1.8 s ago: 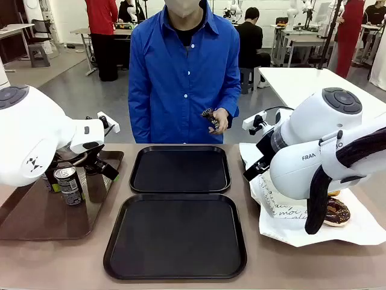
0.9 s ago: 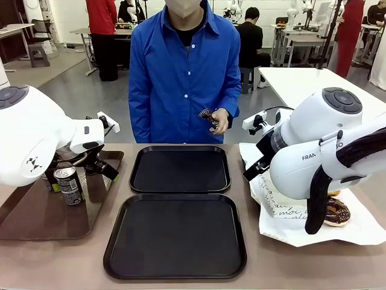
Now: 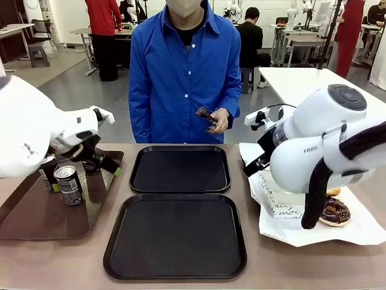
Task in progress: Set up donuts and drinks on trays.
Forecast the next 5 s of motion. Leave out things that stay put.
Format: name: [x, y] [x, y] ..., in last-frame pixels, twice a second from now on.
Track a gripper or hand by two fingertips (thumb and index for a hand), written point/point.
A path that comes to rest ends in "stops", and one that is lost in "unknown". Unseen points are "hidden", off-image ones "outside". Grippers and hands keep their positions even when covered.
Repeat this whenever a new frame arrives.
purple sprinkled donut: hidden [304, 163] [304, 163] [304, 163] [304, 163] [304, 163] [304, 160] [303, 156] [303, 136] [295, 123] [270, 112]
white paper box with script: [276, 168] [276, 168] [276, 168] [276, 168] [276, 168] [276, 168] [276, 168] [276, 168] [276, 168] [276, 168] [240, 153]
metal tongs: [208, 120] [208, 120] [223, 121] [237, 121] [252, 122] [306, 129] [328, 131] [329, 130] [316, 125] [296, 122] [275, 116]
human hand on the left: outside outside outside outside outside outside outside [155, 143]/[151, 147] [183, 140]/[180, 144] [238, 151]/[235, 157] [227, 145]/[226, 156]
human hand on the right: [210, 115]/[212, 132] [210, 116]/[212, 132] [227, 116]/[230, 130] [243, 116]/[248, 129] [259, 116]/[265, 127] [308, 123]/[315, 133] [329, 125]/[336, 134] [331, 125]/[338, 133] [314, 119]/[324, 131] [289, 114]/[300, 128] [276, 112]/[280, 127]
robot's left gripper: [117, 172]/[97, 163] [63, 150]/[52, 153] outside outside outside outside outside stops
robot's right gripper: [268, 162]/[247, 173] [312, 136]/[295, 136] outside outside outside outside outside stops

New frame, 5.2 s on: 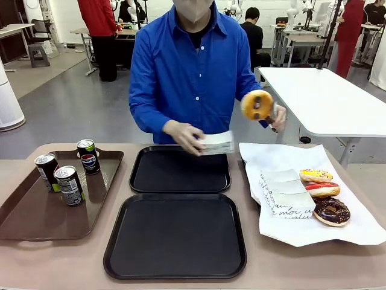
purple sprinkled donut: [257, 105] [200, 120] [183, 142] [187, 167] [200, 205] [214, 243] stops
white paper box with script: [215, 143] [183, 143] [183, 156] [190, 179] [203, 214] [215, 250] stops
metal tongs: [265, 114] [225, 121] [223, 121] [234, 116] [234, 114] [233, 113] [219, 108] [214, 107] [230, 112] [265, 118] [331, 142]
human hand on the left: [203, 135]/[204, 149] [172, 130]/[171, 142] [169, 141]/[169, 153] [170, 154]/[170, 167] [170, 146]/[169, 156] [170, 138]/[168, 144] outside outside outside outside outside
human hand on the right: [273, 111]/[273, 127] [233, 118]/[235, 128] [227, 120]/[227, 130] [233, 118]/[232, 133] [230, 116]/[230, 131] [228, 115]/[229, 130] [214, 110]/[214, 125] [209, 108]/[208, 124] [225, 111]/[225, 126] [263, 115]/[269, 127] [326, 134]/[345, 143]
robot's left gripper: outside outside [58, 135]/[23, 135] [69, 154]/[35, 152] [70, 152]/[36, 151] [78, 156]/[47, 153] [77, 167]/[46, 165] [85, 171]/[56, 169] [86, 177]/[57, 175] [86, 179]/[57, 177] [80, 182]/[55, 181]

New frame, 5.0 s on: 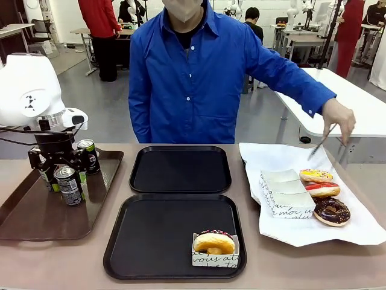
black Pepsi can: [70, 185] [67, 186] [64, 186] [42, 166] [28, 149] [45, 150] [86, 147] [131, 159] [121, 170] [50, 176] [78, 173]
yellow iced donut: [316, 176] [314, 176] [313, 151] [302, 124] [289, 119] [263, 120] [208, 132] [194, 154] [209, 199] [210, 206] [210, 206]
white paper box with script: [280, 180] [280, 180] [280, 180] [280, 180] [277, 177] [253, 167] [206, 152] [197, 164] [213, 207] [212, 210] [212, 210]
metal tongs: [331, 142] [332, 153] [320, 139] [294, 127] [282, 123] [264, 123] [230, 128] [231, 116] [253, 107] [249, 106] [241, 106]
human hand on the left: outside outside [166, 126]/[163, 132] [198, 142]/[200, 149] [253, 161]/[250, 168] [239, 154]/[239, 164] [191, 139]/[192, 150] [180, 152]/[184, 164] [195, 190]/[198, 206] [185, 178]/[178, 194] [148, 129]/[146, 134]
human hand on the right: [326, 134]/[345, 143] [327, 146]/[343, 156] [315, 134]/[329, 139] [285, 123]/[296, 132] [271, 122]/[279, 130] [258, 121]/[264, 129] [233, 123]/[233, 131] [237, 118]/[237, 128] [247, 109]/[251, 123] [243, 108]/[246, 122] [234, 109]/[234, 122]
robot's left gripper: [80, 182]/[55, 181] [77, 183]/[61, 182] [77, 183]/[59, 182] [59, 166]/[39, 164] [40, 142]/[19, 140] [44, 148]/[23, 146] [90, 143]/[71, 138] [147, 158]/[131, 150] [134, 172]/[120, 162] [61, 176]/[45, 167] [86, 170]/[71, 161]

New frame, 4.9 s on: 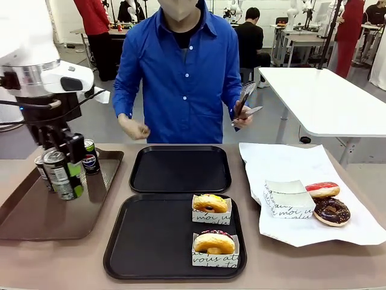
black Pepsi can: [62, 175] [141, 167] [153, 171] [158, 176] [158, 201] [157, 209] [157, 212] stops
red iced donut: [323, 190] [323, 190] [323, 190] [323, 190] [323, 190] [323, 190] [322, 190] [310, 168] [296, 142] [281, 127] [275, 124]
metal tongs: [244, 107] [230, 105] [229, 104] [242, 109] [296, 129] [343, 149] [349, 163] [329, 152] [305, 135] [279, 130] [270, 128]
human hand on the left: [148, 129]/[146, 134] outside outside outside outside outside outside outside outside outside [171, 124]/[169, 131]
human hand on the right: [237, 109]/[237, 122] [223, 108]/[221, 120] [221, 107]/[219, 119] [235, 109]/[239, 122] [294, 121]/[308, 131] [341, 139]/[356, 153] [349, 152]/[361, 169] [329, 141]/[340, 156] [305, 126]/[315, 137] [273, 124]/[279, 137] [263, 123]/[268, 137]
robot's left gripper: [76, 174]/[60, 164] [152, 167]/[137, 158] [168, 176]/[153, 168] [170, 173]/[155, 165] [169, 204]/[155, 194] [168, 211]/[154, 201] [171, 212]/[152, 198] [169, 202]/[144, 186] [161, 198]/[135, 183] [162, 197]/[136, 182] [149, 168]/[121, 159]

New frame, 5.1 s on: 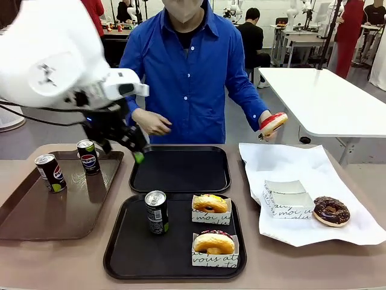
red iced donut: [274, 124] [264, 118] [254, 113] [244, 108] [212, 121] [179, 134] [190, 148] [201, 162] [208, 171] stops
white paper box with script: [285, 192] [255, 175] [225, 159] [194, 142] [186, 142] [179, 141] [190, 155] [201, 169] [207, 178] stops
metal tongs: [270, 128] [263, 125] [256, 122] [250, 119] [230, 122] [210, 126] [218, 120] [227, 115] [227, 111] [219, 111] [221, 115]
human hand on the left: [171, 124]/[169, 131] [175, 127]/[173, 136] [178, 130]/[177, 140] [182, 133]/[181, 144] [174, 132]/[174, 141] [166, 130]/[168, 138] [174, 142]/[174, 151] [182, 154]/[180, 163] [168, 139]/[165, 146] outside outside
human hand on the right: [262, 123]/[267, 137] [258, 121]/[262, 135] [255, 119]/[257, 132] [252, 117]/[252, 130] [232, 118]/[231, 129] [213, 120]/[211, 129] [218, 117]/[217, 128] [223, 114]/[222, 126] [222, 110]/[221, 125] [212, 111]/[209, 125] [211, 113]/[208, 125]
robot's left gripper: [137, 160]/[109, 153] [68, 156]/[39, 153] [40, 161]/[9, 161] [41, 160]/[10, 160] [49, 152]/[20, 153] [60, 149]/[32, 150] [61, 157]/[34, 157] [63, 166]/[35, 165] [63, 169]/[40, 169] [55, 171]/[49, 171] [57, 171]/[40, 171]

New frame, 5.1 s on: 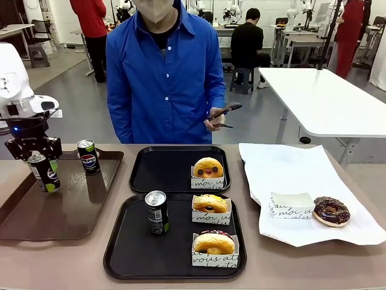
black Pepsi can: [44, 173] [27, 165] [37, 156] [65, 146] [92, 135] [86, 144] [57, 164] [36, 174] [48, 163] [75, 151] [80, 150]
chocolate sprinkled donut: [331, 211] [331, 211] [331, 211] [331, 211] [331, 211] [331, 211] [331, 211] [331, 214] [283, 159] [199, 123] [177, 127]
white paper box with script: [292, 205] [292, 205] [292, 205] [292, 205] [292, 205] [253, 185] [188, 152] [172, 141] [178, 139] [179, 136] [177, 134]
metal tongs: [222, 116] [260, 130] [279, 136] [285, 138] [291, 140] [301, 150] [315, 167] [319, 179] [286, 146] [226, 118] [210, 117]
human hand on the left: outside [141, 144]/[136, 147] [169, 154]/[166, 159] [216, 171]/[215, 180] [264, 189]/[265, 200] [244, 174]/[245, 186] [180, 138]/[178, 150] [164, 128]/[161, 139] [167, 126]/[166, 138] [166, 125]/[168, 135] [164, 124]/[166, 133]
human hand on the right: [212, 113]/[209, 125] [248, 119]/[256, 129] [265, 123]/[278, 131] [271, 125]/[284, 132] [276, 127]/[290, 132] [285, 136]/[299, 142] [296, 149]/[312, 157] [300, 161]/[315, 172] [277, 137]/[289, 144] [231, 116]/[232, 124] [217, 115]/[215, 124]
robot's left gripper: [55, 170]/[37, 170] [33, 158]/[13, 158] [34, 162]/[14, 162] [51, 152]/[31, 152] [95, 133]/[77, 129] [129, 134]/[114, 130] [88, 156]/[73, 152] [40, 176]/[24, 170] [57, 164]/[41, 159] [88, 148]/[72, 144] [89, 149]/[73, 144]

